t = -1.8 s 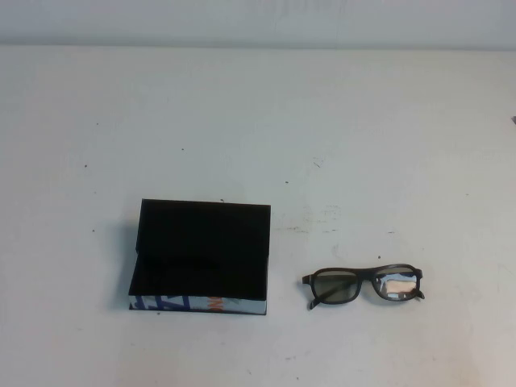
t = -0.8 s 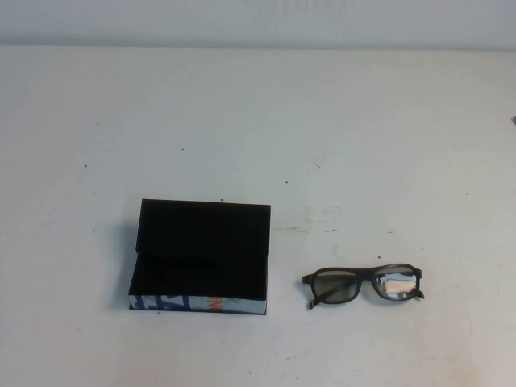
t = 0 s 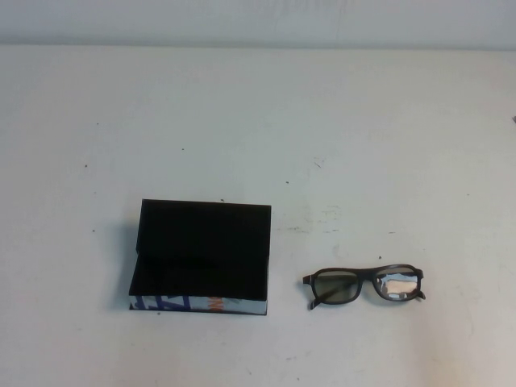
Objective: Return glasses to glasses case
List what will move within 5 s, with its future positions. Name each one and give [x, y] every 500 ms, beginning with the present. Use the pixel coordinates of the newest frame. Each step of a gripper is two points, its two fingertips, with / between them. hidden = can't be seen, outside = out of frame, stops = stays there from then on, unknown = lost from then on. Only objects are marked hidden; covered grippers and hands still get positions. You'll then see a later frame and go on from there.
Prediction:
dark-framed glasses: [364, 285] [364, 285] [364, 285] [364, 285] [364, 285] [364, 285] [364, 285] [365, 287] [366, 288] [367, 290] [369, 295]
robot's right gripper: outside outside [444, 309]/[444, 309] [386, 316]/[386, 316] [382, 291]/[378, 264] [379, 291]/[372, 265] [371, 287]/[364, 262] [369, 291]/[362, 267] [367, 295]/[361, 271] [368, 296]/[363, 281] [373, 296]/[371, 291]

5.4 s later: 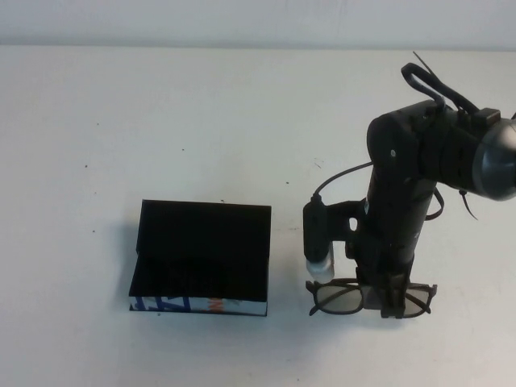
dark-framed glasses: [371, 298] [270, 260] [223, 266] [210, 269] [205, 270] [203, 273] [204, 283] [204, 286] [204, 287] [204, 284] [203, 281]
robot's right gripper: [372, 307]/[371, 301] [267, 262]/[266, 256] [210, 260]/[210, 254] [209, 267]/[209, 261] [200, 268]/[200, 263] [198, 273]/[199, 267] [201, 283]/[202, 277] [201, 286]/[202, 281] [201, 293]/[203, 278] [206, 250]/[208, 230] [255, 206]/[255, 206]

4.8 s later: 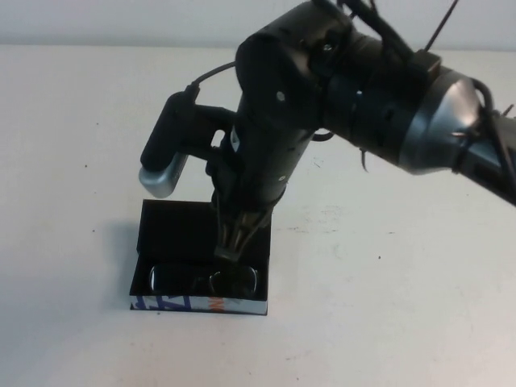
robot's left gripper: outside outside outside [52, 341]/[52, 341] [148, 323]/[148, 323] [192, 324]/[192, 324] [196, 318]/[196, 318] [191, 317]/[191, 317] stops
robot's right gripper: [234, 223]/[236, 218] [240, 213]/[240, 213] [225, 220]/[225, 220] [225, 220]/[225, 220] [242, 191]/[242, 191] [237, 188]/[237, 188] [220, 172]/[220, 172] [211, 177]/[212, 176] [217, 192]/[217, 192] [216, 201]/[216, 201] [211, 195]/[211, 195]

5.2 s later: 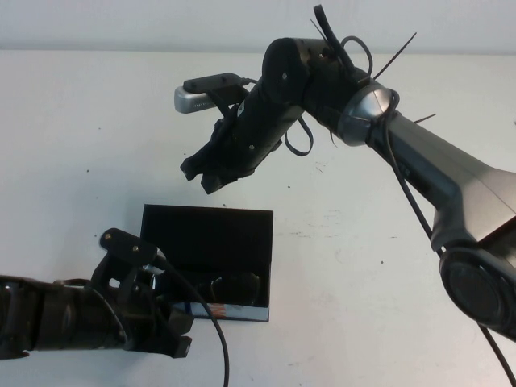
black glasses case: [202, 256] [201, 260] [200, 263] [198, 270] [197, 281] stops
robot's left gripper: [191, 317]/[191, 317] [191, 317]/[191, 317] [191, 317]/[191, 317] [190, 317]/[190, 317] [188, 318]/[188, 318] [175, 319]/[175, 319] [163, 307]/[163, 307] [83, 253]/[83, 253] outside outside outside
robot's right gripper: [208, 184]/[208, 184] [212, 207]/[212, 207] [201, 201]/[201, 201] [184, 238]/[184, 238] [194, 272]/[194, 272] [201, 280]/[201, 280] [203, 282]/[203, 282] [197, 263]/[197, 263] [187, 227]/[187, 227] [391, 337]/[391, 337] outside

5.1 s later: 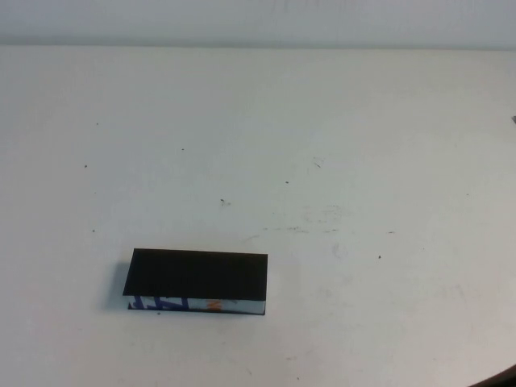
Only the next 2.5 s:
robot's right gripper: outside [446, 331]/[446, 331] outside outside outside outside

